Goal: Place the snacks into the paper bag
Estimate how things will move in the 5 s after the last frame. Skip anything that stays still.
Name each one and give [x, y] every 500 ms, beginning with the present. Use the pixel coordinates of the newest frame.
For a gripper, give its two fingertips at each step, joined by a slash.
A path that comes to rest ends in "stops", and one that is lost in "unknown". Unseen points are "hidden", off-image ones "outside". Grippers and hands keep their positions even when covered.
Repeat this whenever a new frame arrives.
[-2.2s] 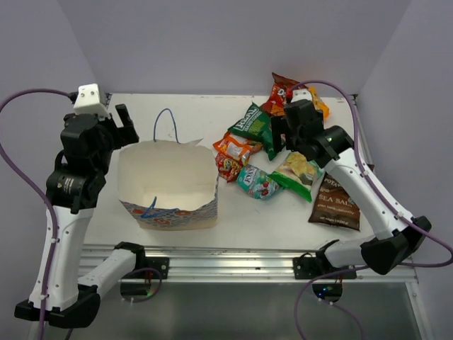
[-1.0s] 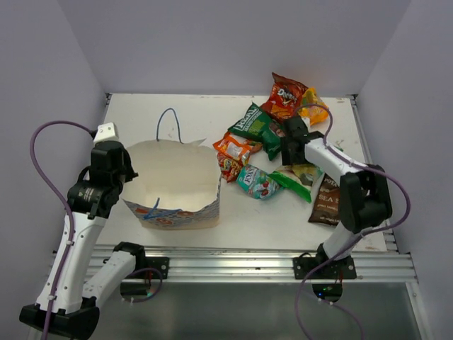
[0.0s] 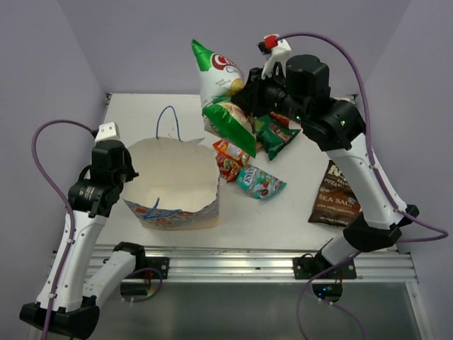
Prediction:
green and white cassava chips bag: [224, 98] [174, 170] [167, 170] [162, 165] [161, 172] [169, 192] [174, 204] stops
dark green REAL chips bag: [263, 130] [263, 130] [263, 130] [263, 130] [263, 130] [263, 130] [263, 130] [263, 131] [263, 128] [242, 121] [180, 135]
robot's right gripper: [235, 98]/[237, 97] [179, 165]/[181, 163] [172, 169]/[175, 167] [167, 163]/[170, 161] [164, 161]/[167, 159] [167, 177]/[173, 175] [206, 114]/[231, 108] [247, 123]/[268, 121] [266, 128]/[266, 128] [235, 99]/[235, 99] [188, 129]/[188, 129]

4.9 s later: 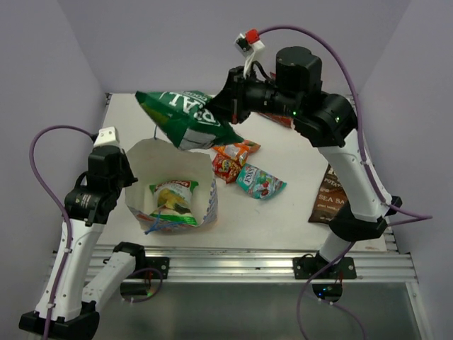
green and white cassava chips bag: [173, 203] [173, 203] [173, 205] [173, 205] [173, 204] [173, 204] [173, 205] [173, 206] [171, 207] [166, 204] [164, 203]
dark green REAL chips bag: [188, 119] [160, 181] [178, 190] [192, 191] [191, 190] [192, 189] [191, 190] [190, 192] [190, 191] [187, 186] [187, 183]
red Doritos bag: [282, 99] [282, 99] [282, 99] [282, 99] [282, 99] [282, 105] [254, 80] [201, 125] [174, 187] [171, 192] [173, 191]
robot's right gripper: [202, 109]/[202, 109] [171, 166]/[171, 166] [169, 131]/[184, 125] [253, 88]/[273, 89] [270, 107]/[288, 109] [278, 117]/[280, 117] [258, 102]/[258, 102] [203, 160]/[203, 160] [184, 199]/[184, 198] [184, 200]/[185, 199] [251, 101]/[278, 95]

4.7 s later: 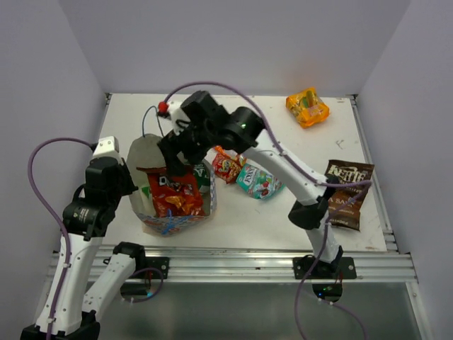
yellow snack bag: [308, 108] [308, 108] [308, 108] [306, 109] [302, 114] [279, 112] [212, 127] [168, 164] [163, 190] stops
robot's right gripper: [170, 173]/[185, 157] [269, 103]/[294, 101] [302, 125]/[324, 126] [295, 121]/[308, 122] [302, 128]/[302, 128] [302, 114]/[302, 114] [227, 111]/[227, 111] [184, 174]/[184, 174] [179, 181]/[184, 177] [284, 158]/[311, 157] [308, 197]/[334, 203]

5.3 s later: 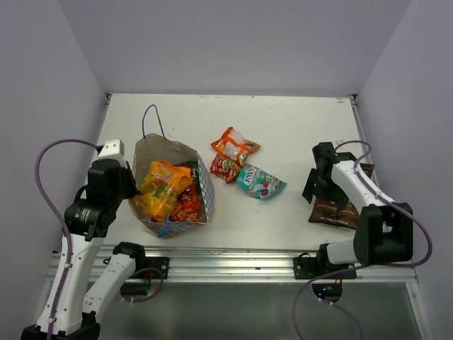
dark green REAL chips bag: [181, 185] [181, 185] [182, 184] [183, 186] hidden hidden [186, 181] [189, 178] stops
brown Kettle chips bag: [342, 195] [341, 193] [283, 89] [150, 148] [162, 168] [165, 173] [161, 161] [164, 164] stops
robot's right gripper: [311, 203]/[336, 211] [317, 211]/[317, 211] [263, 122]/[263, 122] [163, 187]/[164, 187] [174, 203]/[174, 203] [182, 219]/[182, 219] [173, 188]/[173, 188] [175, 203]/[175, 203] [179, 178]/[197, 164] [224, 136]/[245, 130] [228, 173]/[244, 168]

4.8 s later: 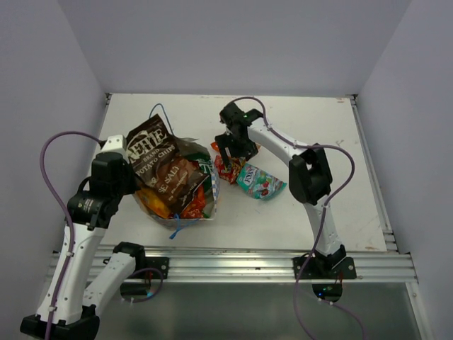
brown Kettle chips bag: [165, 164] [165, 164] [165, 164] [165, 165] [166, 166] [167, 168] [166, 173] [165, 177] stops
small red snack packet: [227, 167] [228, 160] [225, 109] [163, 153] [150, 158] [155, 152] [153, 163] [151, 172] stops
teal Fox's candy bag: [260, 182] [260, 180] [236, 131] [185, 172] [174, 179] [180, 175] [187, 177] [191, 180] stops
robot's right gripper: [227, 166]/[246, 160] [237, 172]/[237, 172] [233, 110]/[233, 110] [161, 167]/[161, 167] [161, 161]/[161, 160] [166, 154]/[166, 154] [169, 167]/[169, 167] [164, 171]/[164, 171] [161, 173]/[180, 154] [223, 93]/[251, 85] [233, 143]/[254, 137]

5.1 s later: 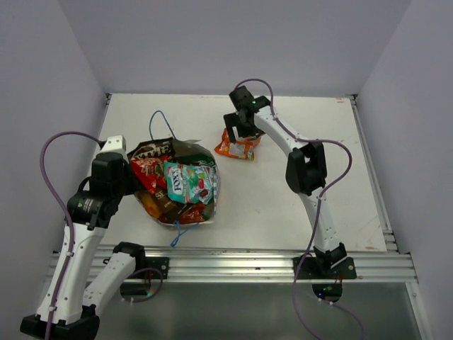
paper bag with blue handles: [175, 182] [175, 182] [175, 182] [173, 181] [172, 180] [172, 179] [173, 178] [181, 172] [201, 171] [212, 180] [215, 184]
red Doritos bag: [180, 198] [180, 198] [180, 198] [178, 198] [177, 196] [177, 195] [178, 195] [186, 190] [206, 192] [215, 201] [214, 204]
yellow snack bag: [161, 191] [161, 191] [161, 191] [160, 191] [159, 191] [159, 191] [160, 190] [168, 186] [187, 186] [196, 192] [197, 192]
brown Kettle chips bag: [165, 178] [165, 178] [165, 178] [164, 178] [162, 177] [162, 176] [163, 175] [168, 168] [189, 166] [201, 177] [204, 181]
small red snack packet: [150, 173] [150, 173] [150, 173] [148, 173] [147, 174] [147, 174] [148, 173] [152, 168] [171, 165] [187, 174] [191, 178]
teal Fox's candy bag: [188, 182] [188, 182] [188, 182] [186, 185] [186, 187] [188, 187] [188, 186] [193, 181] [214, 183] [227, 196] [228, 202]
orange candy bag: [238, 144] [237, 146] [194, 139] [178, 159] [178, 171] [178, 171] [179, 170] [186, 163] [208, 165] [224, 179] [227, 185]
robot's left gripper: [132, 179]/[132, 179] [132, 179]/[132, 179] [133, 178]/[133, 178] [133, 179]/[133, 179] [130, 179]/[130, 179] [132, 178]/[132, 178] [132, 179]/[132, 179] [135, 182]/[135, 182] [156, 162]/[156, 162] [175, 182]/[175, 182] [168, 157]/[182, 159]
robot's right gripper: [235, 143]/[256, 137] [242, 149]/[242, 149] [210, 119]/[210, 119] [189, 177]/[189, 177] [181, 168]/[192, 159] [206, 161]/[215, 155] [205, 174]/[211, 170] [214, 158]/[214, 158] [239, 148]/[239, 148] [260, 187]/[260, 187] [251, 170]/[265, 164]

